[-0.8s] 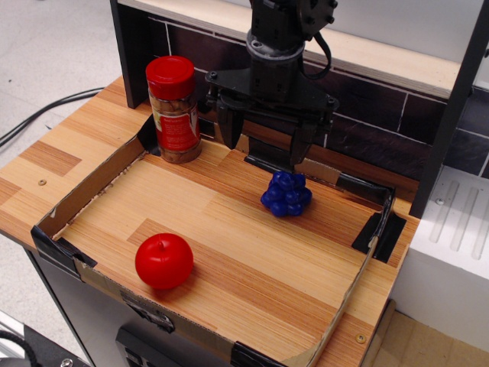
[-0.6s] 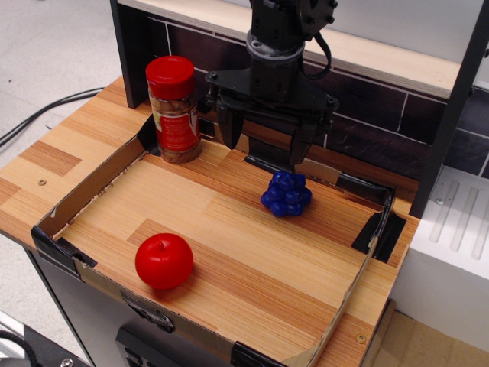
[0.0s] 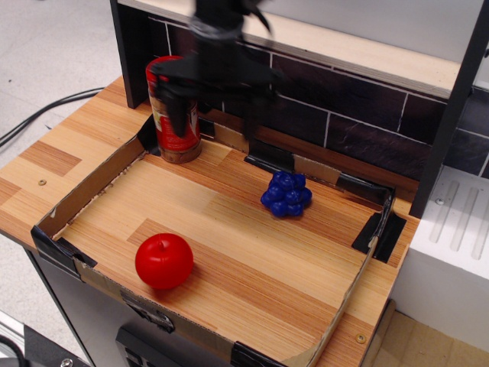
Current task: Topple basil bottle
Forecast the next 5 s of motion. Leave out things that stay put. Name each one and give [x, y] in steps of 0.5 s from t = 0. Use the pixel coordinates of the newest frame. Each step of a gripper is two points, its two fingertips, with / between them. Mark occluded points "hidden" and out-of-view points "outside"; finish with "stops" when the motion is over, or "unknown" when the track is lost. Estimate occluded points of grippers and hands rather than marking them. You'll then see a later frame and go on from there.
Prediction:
basil bottle with red cap: [175, 110] [175, 110] [177, 108] [176, 108] [175, 109] [176, 113] [217, 146] [265, 185] [280, 205] [264, 210] [243, 203]
black robot gripper: [180, 136]/[250, 139] [158, 110]/[228, 110] [150, 100]/[216, 96] [144, 91]/[208, 82] [142, 88]/[202, 80] [143, 91]/[201, 84] [175, 121]/[239, 109] [215, 157]/[284, 138] [231, 179]/[293, 155] [210, 187]/[261, 161] [186, 189]/[231, 161]

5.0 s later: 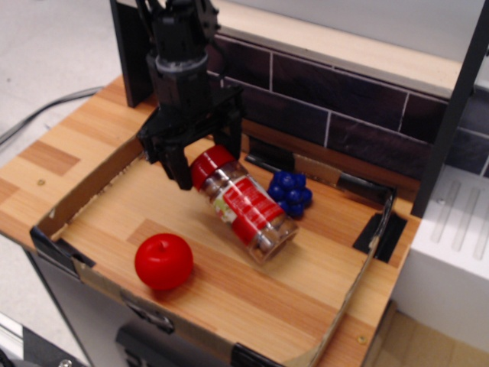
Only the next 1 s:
basil bottle with red cap: [243, 203] [238, 205] [232, 206]
black robot gripper: [186, 189]/[231, 161] [178, 186]/[226, 161] [170, 183]/[221, 161]

